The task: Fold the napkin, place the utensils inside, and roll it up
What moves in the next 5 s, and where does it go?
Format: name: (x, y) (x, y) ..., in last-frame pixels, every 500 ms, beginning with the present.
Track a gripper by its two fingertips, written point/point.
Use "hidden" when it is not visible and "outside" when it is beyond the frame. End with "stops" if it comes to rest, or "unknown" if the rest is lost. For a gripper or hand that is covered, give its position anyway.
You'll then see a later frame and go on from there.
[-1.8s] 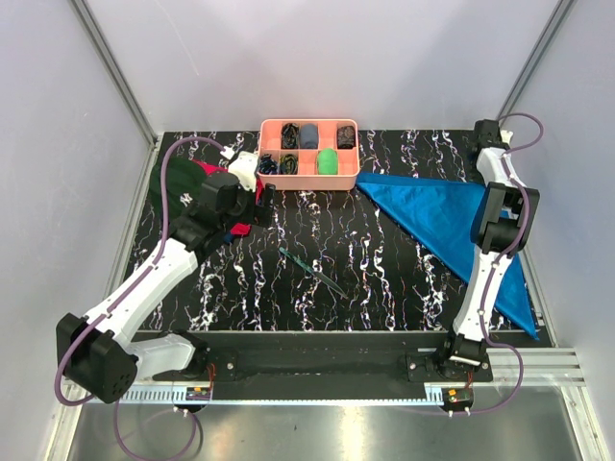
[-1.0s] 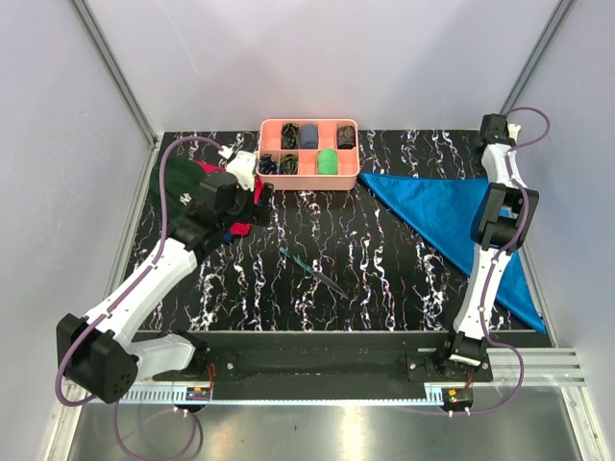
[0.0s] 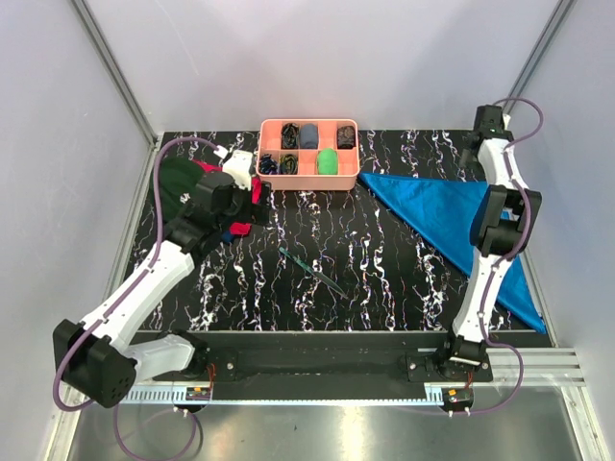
knife with green handle: (314, 273) (314, 273) (314, 273) (314, 273) (315, 272) (337, 269) (351, 263) (361, 257) (359, 248) (362, 246) (366, 243)
right gripper: (464, 161)/(478, 165) (364, 209)/(377, 214) (310, 241)/(325, 249) (291, 260)/(304, 267) (300, 261)/(307, 264) (324, 257)/(330, 259) (342, 248)/(348, 249) (358, 238)/(365, 239) (355, 237)/(363, 238) (349, 238)/(356, 240) (342, 239)/(350, 242)

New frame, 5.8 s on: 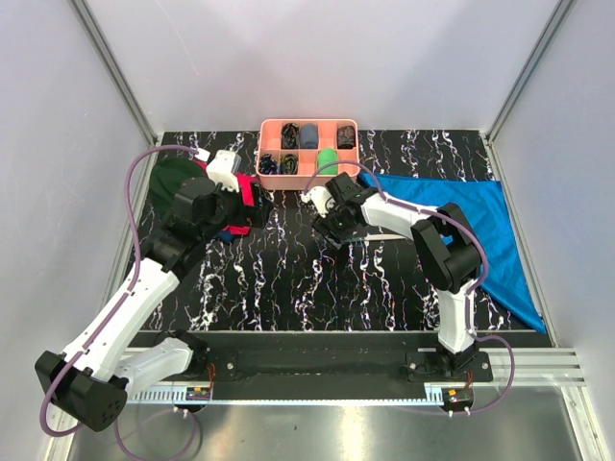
knife with green handle: (371, 238) (369, 245) (367, 254) (371, 255) (375, 254) (380, 252) (391, 248) (397, 246) (398, 243) (408, 238) (425, 230)
right gripper: (332, 241)/(339, 245) (338, 236)/(345, 238) (346, 230)/(352, 230) (354, 226)/(361, 227) (359, 226)/(366, 228) (362, 227)/(369, 228) (375, 220)/(381, 221) (384, 219)/(391, 219) (390, 224)/(397, 223) (398, 223)/(406, 221) (407, 217)/(417, 215)

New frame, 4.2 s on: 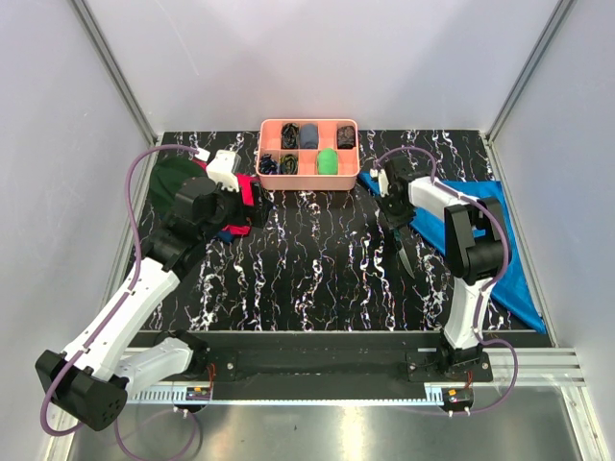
knife with green handle: (399, 242) (415, 234) (432, 226) (434, 224) (434, 223) (434, 225) (436, 227) (438, 229) (443, 230) (446, 234) (449, 233)
right gripper: (393, 226)/(400, 225) (402, 220)/(411, 218) (410, 215)/(422, 212) (426, 213)/(437, 212) (437, 210)/(449, 213) (433, 212)/(443, 214) (432, 214)/(440, 215) (433, 215)/(440, 215) (435, 216)/(442, 215) (437, 223)/(443, 221) (439, 224)/(446, 221)

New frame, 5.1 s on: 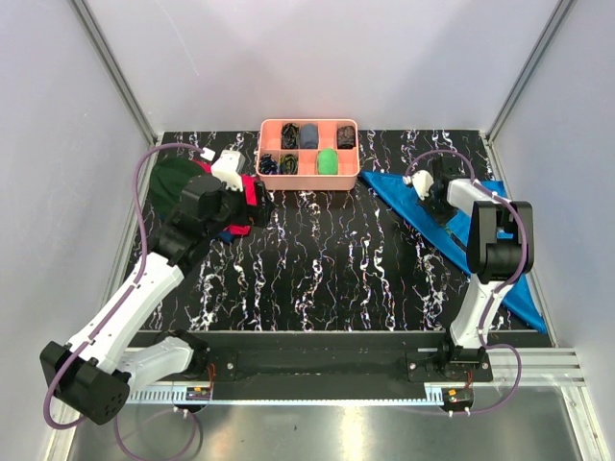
blue napkin: (467, 230) (467, 230) (467, 230) (467, 230) (467, 230) (467, 230) (467, 230) (464, 230) (440, 236) (416, 243) (389, 250)
knife with green handle: (450, 232) (450, 231) (448, 232) (448, 232) (448, 231) (448, 231) (448, 231) (445, 233) (425, 244) (404, 255) (380, 266)
left gripper: (273, 204)/(266, 225) (273, 204)/(266, 225) (274, 205)/(266, 226) (275, 206)/(266, 226) (275, 206)/(267, 226) (275, 206)/(267, 226) (276, 206)/(267, 226) (275, 208)/(267, 227) (272, 221)/(264, 239) (269, 235)/(262, 251) (261, 244)/(255, 260)
right gripper: (440, 224)/(447, 221) (440, 224)/(447, 221) (434, 218)/(443, 216) (418, 200)/(428, 201) (389, 206)/(398, 205) (389, 206)/(397, 205) (388, 205)/(396, 204) (385, 207)/(393, 206) (363, 228)/(371, 227) (341, 249)/(349, 247) (314, 267)/(322, 264)

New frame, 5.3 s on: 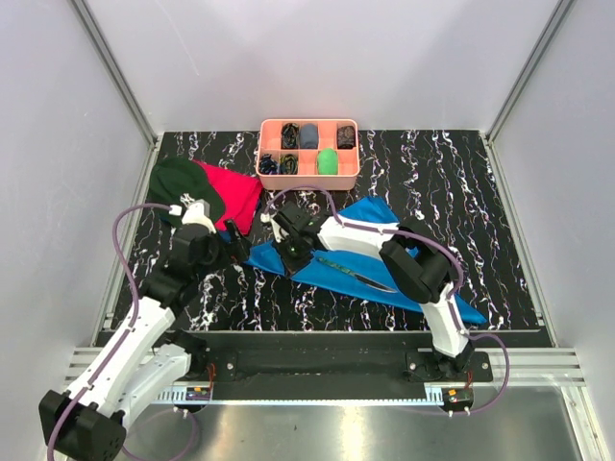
left gripper: (247, 243)/(242, 261) (254, 209)/(248, 229) (246, 243)/(238, 256) (243, 250)/(235, 261) (239, 251)/(231, 261) (238, 251)/(231, 261) (238, 251)/(231, 261) (238, 251)/(231, 260) (239, 250)/(232, 260) stops
right gripper: (288, 275)/(296, 271) (320, 253)/(335, 252) (340, 240)/(356, 241) (338, 221)/(355, 222) (372, 190)/(386, 191) (369, 187)/(382, 188) (367, 193)/(379, 193) (368, 197)/(379, 196) (370, 197)/(379, 196) (372, 192)/(382, 192) (376, 188)/(387, 188)

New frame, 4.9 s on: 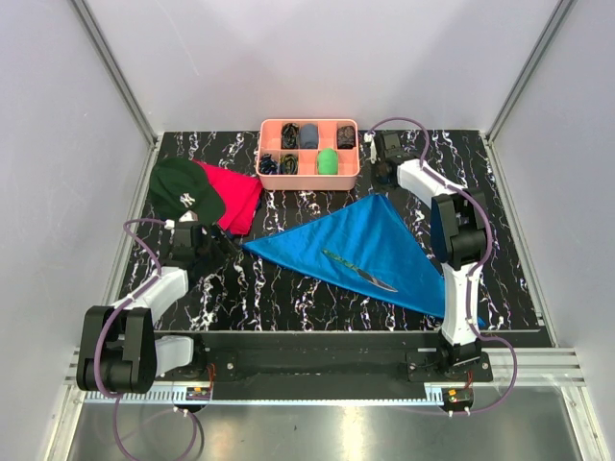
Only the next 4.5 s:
left gripper: (240, 247)/(233, 257) (242, 244)/(235, 256) (245, 242)/(238, 253) (245, 242)/(239, 252) (245, 242)/(240, 251) (246, 243)/(241, 250) (246, 244)/(243, 250) (246, 244)/(243, 249) (247, 243)/(244, 248) (250, 233)/(247, 238)
right gripper: (376, 188)/(386, 188) (377, 186)/(389, 186) (375, 185)/(390, 185) (372, 188)/(387, 188) (353, 211)/(367, 210) (334, 234)/(348, 232) (323, 247)/(337, 244) (319, 253)/(332, 249) (316, 258)/(329, 255) (318, 250)/(332, 247)

